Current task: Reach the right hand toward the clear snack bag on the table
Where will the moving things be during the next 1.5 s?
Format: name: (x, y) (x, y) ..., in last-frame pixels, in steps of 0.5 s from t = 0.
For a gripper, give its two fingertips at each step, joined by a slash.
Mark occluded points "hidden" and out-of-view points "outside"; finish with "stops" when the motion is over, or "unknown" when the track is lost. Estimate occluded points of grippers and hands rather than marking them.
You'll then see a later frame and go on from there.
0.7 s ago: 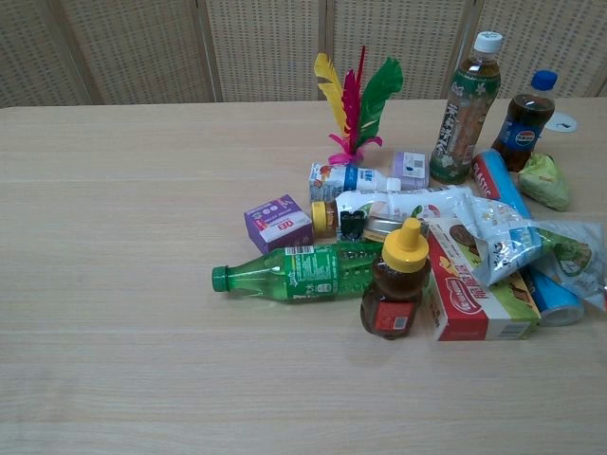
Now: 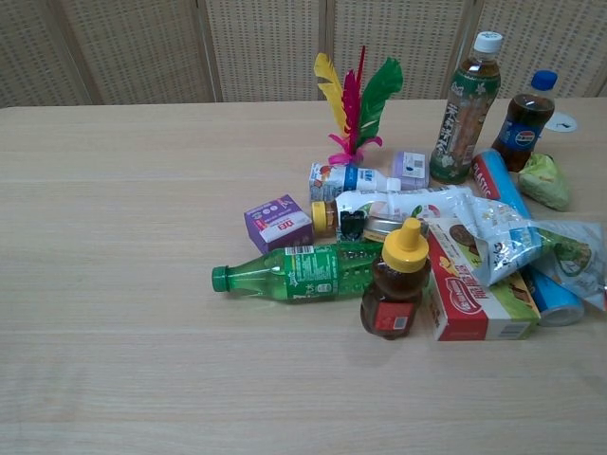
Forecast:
robot gripper: outside (539, 172)/(553, 253) (505, 199)/(516, 271) (512, 209)/(524, 270)

